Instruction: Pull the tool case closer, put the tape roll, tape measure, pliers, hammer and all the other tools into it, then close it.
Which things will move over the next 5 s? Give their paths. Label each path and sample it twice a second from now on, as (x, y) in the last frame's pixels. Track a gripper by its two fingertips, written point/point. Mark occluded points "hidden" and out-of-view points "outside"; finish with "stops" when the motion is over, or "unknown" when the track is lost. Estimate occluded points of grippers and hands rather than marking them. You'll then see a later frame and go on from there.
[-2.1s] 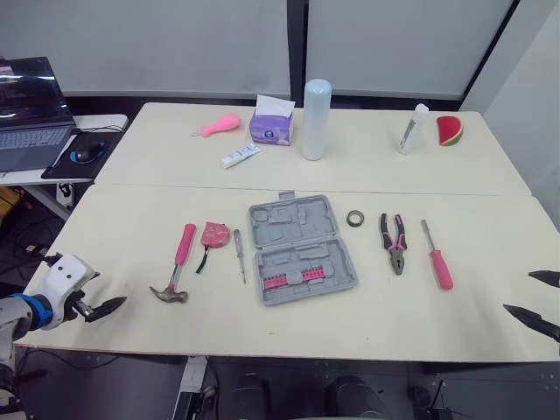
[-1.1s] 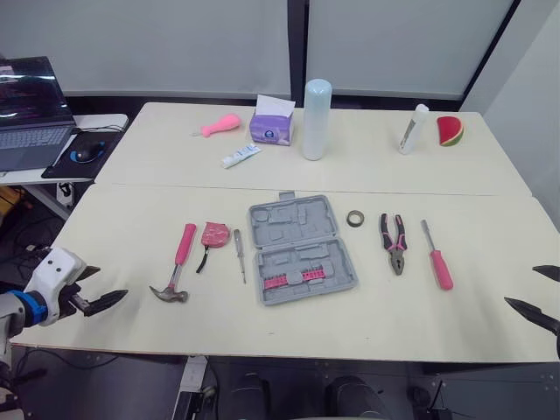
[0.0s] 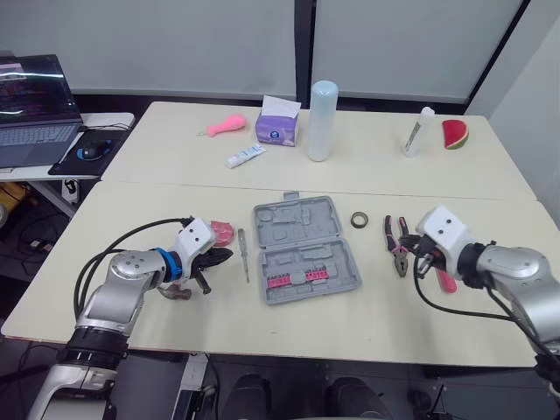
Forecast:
grey tool case: (304, 249) (304, 249) (304, 249) (306, 258) (316, 276) (326, 293) (330, 300) (332, 308) (329, 315) (327, 318) (327, 320)
left gripper: (229, 250)/(234, 254) (249, 251)/(252, 254) (256, 251)/(259, 254) (266, 253)/(267, 254) (275, 266)/(277, 268) (284, 279)/(285, 281) (288, 286)/(288, 288) (288, 294)/(289, 296) (285, 299)/(286, 301) (283, 302)/(284, 304) (281, 303)/(281, 306)
right gripper: (399, 239)/(399, 242) (365, 228)/(365, 231) (346, 232)/(345, 234) (344, 244)/(343, 246) (355, 269)/(354, 271) (367, 288)/(366, 290) (371, 293)/(370, 295) (373, 300)/(373, 302) (371, 307)/(371, 308) (370, 309)/(370, 311) (374, 312)/(374, 315)

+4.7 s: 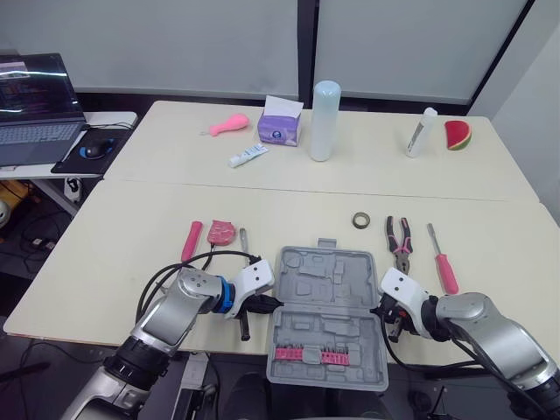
left gripper: (283, 303)/(283, 304) (279, 304)/(279, 306) (244, 294)/(245, 297) (178, 276)/(178, 279) (143, 280)/(159, 295) (166, 262)/(186, 290) (246, 226)/(258, 262) (270, 219)/(283, 256) (276, 222)/(288, 259) (277, 223)/(289, 260) (254, 240)/(262, 277)
right gripper: (370, 310)/(369, 312) (377, 314)/(377, 317) (405, 306)/(405, 309) (461, 295)/(461, 297) (493, 287)/(477, 309) (478, 255)/(454, 289) (401, 214)/(383, 242) (361, 212)/(347, 229) (355, 211)/(344, 229) (353, 212)/(350, 220) (333, 218)/(330, 222)

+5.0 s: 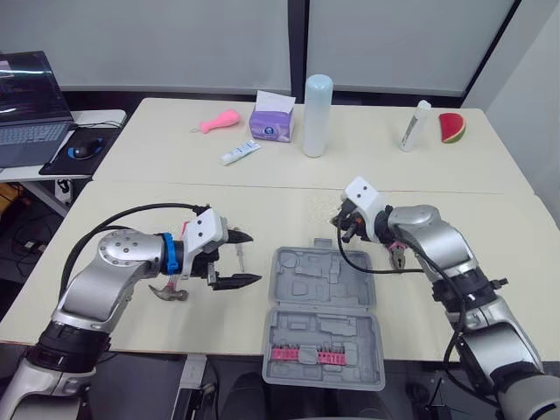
black tape roll: (355, 218) (353, 218) (353, 218) (345, 210) (310, 233) (285, 254) (283, 257) stops
left gripper: (254, 240)/(262, 277) (261, 232)/(270, 270) (265, 220)/(277, 257) (258, 226)/(269, 264) (242, 240)/(249, 280) (234, 250)/(238, 290) stops
right gripper: (333, 218)/(330, 222) (351, 213)/(343, 225) (352, 213)/(344, 224) (344, 206)/(338, 215) (309, 228)/(303, 237) (285, 248)/(278, 257) (283, 251)/(276, 260) (281, 252)/(275, 261) (275, 255)/(271, 260) (277, 255)/(274, 259) (279, 255)/(276, 259)

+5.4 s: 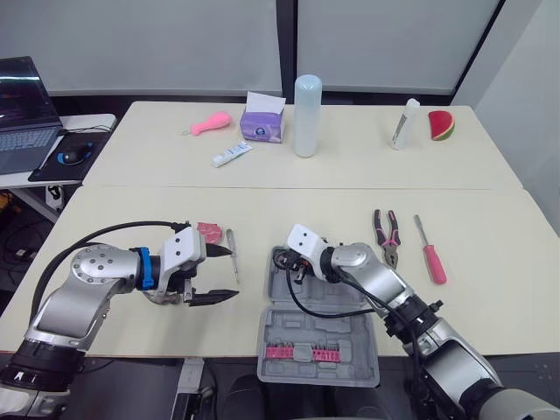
grey tool case: (318, 318) (320, 318) (322, 318) (323, 318) (323, 318) (329, 321) stops
black tape roll: (283, 258) (285, 258) (288, 258) (290, 259) (290, 261) (298, 261) stops
pink tape measure: (209, 234) (211, 234) (214, 234) (216, 234) (216, 235) (225, 233) (227, 232) (229, 231) (230, 236) (229, 258) (227, 281)
left gripper: (234, 252)/(240, 292) (185, 266)/(202, 295) (137, 280)/(164, 298) (110, 292)/(144, 303) (116, 302)/(151, 312) (166, 262)/(197, 266) (192, 248)/(222, 250) (205, 246)/(222, 248) (215, 252)/(218, 253) (216, 278)/(219, 280) (217, 304)/(219, 306)
right gripper: (280, 258)/(278, 261) (351, 269)/(347, 272) (423, 279)/(416, 282) (469, 285)/(453, 294) (478, 283)/(443, 308) (382, 255)/(365, 296) (361, 252)/(348, 295) (359, 253)/(346, 296) (358, 256)/(345, 299) (358, 263)/(346, 308) (359, 270)/(348, 317)

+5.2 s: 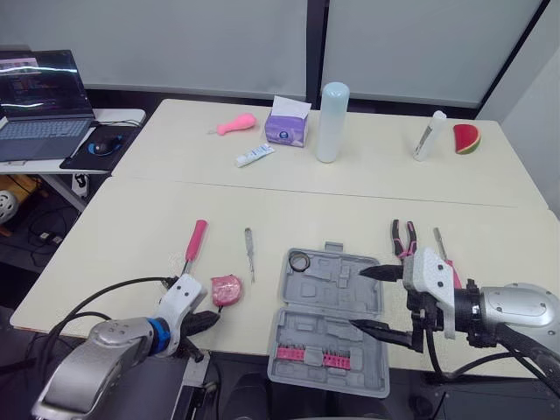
pink tape measure: (227, 290) (220, 306) (218, 310) (216, 311) (214, 313) (213, 313) (213, 313) (250, 299) (290, 285) (297, 291) (299, 289)
left gripper: (218, 314)/(220, 317) (210, 331)/(211, 333) (201, 326)/(211, 339) (202, 290)/(200, 328) (210, 291)/(202, 334) (216, 295)/(211, 336) (218, 297)/(216, 333) (255, 282)/(252, 319) (297, 267)/(290, 306) (304, 272)/(297, 312) (305, 270)/(300, 310)
right gripper: (359, 273)/(348, 321) (352, 288)/(346, 341) (350, 287)/(344, 340) (341, 287)/(334, 342) (338, 287)/(329, 341) (338, 286)/(328, 340) (338, 285)/(328, 338) (345, 286)/(330, 325) (333, 289)/(315, 305) (295, 284)/(288, 286) (298, 285)/(295, 287)

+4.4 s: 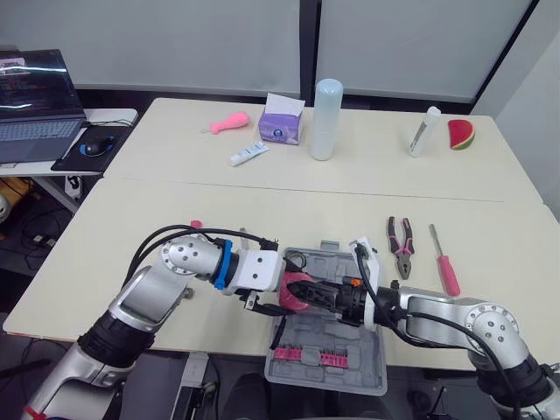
pink tape measure: (297, 291) (299, 289) (329, 298) (410, 324) (428, 331) (426, 332) (425, 333) (425, 333) (425, 333) (425, 333) (427, 328)
left gripper: (304, 272)/(297, 312) (305, 270)/(300, 310) (299, 272)/(290, 320) (302, 287)/(289, 343) (307, 294)/(294, 352) (312, 298)/(299, 357) (316, 301)/(303, 361) (315, 299)/(303, 358) (315, 297)/(303, 356) (316, 297)/(303, 355) (313, 290)/(302, 347)
right gripper: (295, 283)/(287, 286) (298, 285)/(294, 287) (327, 294)/(324, 296) (408, 320)/(404, 321) (425, 327)/(421, 328) (423, 329)/(419, 328) (423, 329)/(419, 331) (431, 322)/(426, 347) (435, 316)/(430, 359) (425, 313)/(422, 355) (423, 309)/(420, 348)

